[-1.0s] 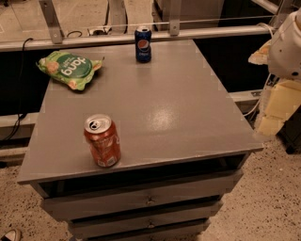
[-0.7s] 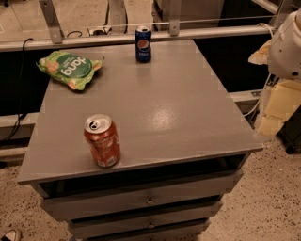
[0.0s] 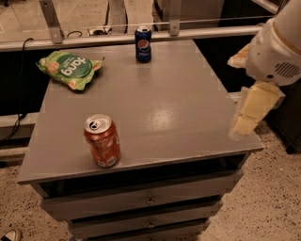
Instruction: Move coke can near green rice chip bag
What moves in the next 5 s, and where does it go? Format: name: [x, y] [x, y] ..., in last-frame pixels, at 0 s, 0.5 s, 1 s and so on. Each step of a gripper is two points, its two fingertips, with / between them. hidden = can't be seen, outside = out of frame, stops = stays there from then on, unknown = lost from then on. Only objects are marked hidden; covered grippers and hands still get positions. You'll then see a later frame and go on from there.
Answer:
red coke can: [103, 141] [103, 141] [103, 141] [103, 141] [103, 141] [103, 141] [111, 128] [125, 106] [143, 80] [141, 77] [135, 66]
robot gripper: [236, 137]/[229, 63] [191, 144]/[188, 76] [153, 151]/[153, 88] [126, 162]/[127, 96] [105, 170]/[108, 107] [90, 166]/[95, 119] [96, 141]/[103, 110] [111, 115]/[119, 87] [129, 90]/[137, 60] [126, 86]/[135, 57] [120, 75]/[130, 49]

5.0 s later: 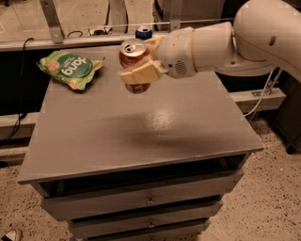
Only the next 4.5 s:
red coke can: [135, 66] [127, 66] [119, 67] [112, 67] [108, 67] [105, 67] [105, 67] [104, 67] [100, 67] [100, 67]
robot gripper: [120, 75]/[130, 49] [113, 73]/[122, 51] [105, 72]/[114, 52] [99, 70]/[107, 54] [94, 69]/[102, 54] [92, 71]/[100, 54] [89, 79]/[101, 52] [84, 85]/[100, 51] [76, 86]/[96, 51] [85, 83]/[104, 50]

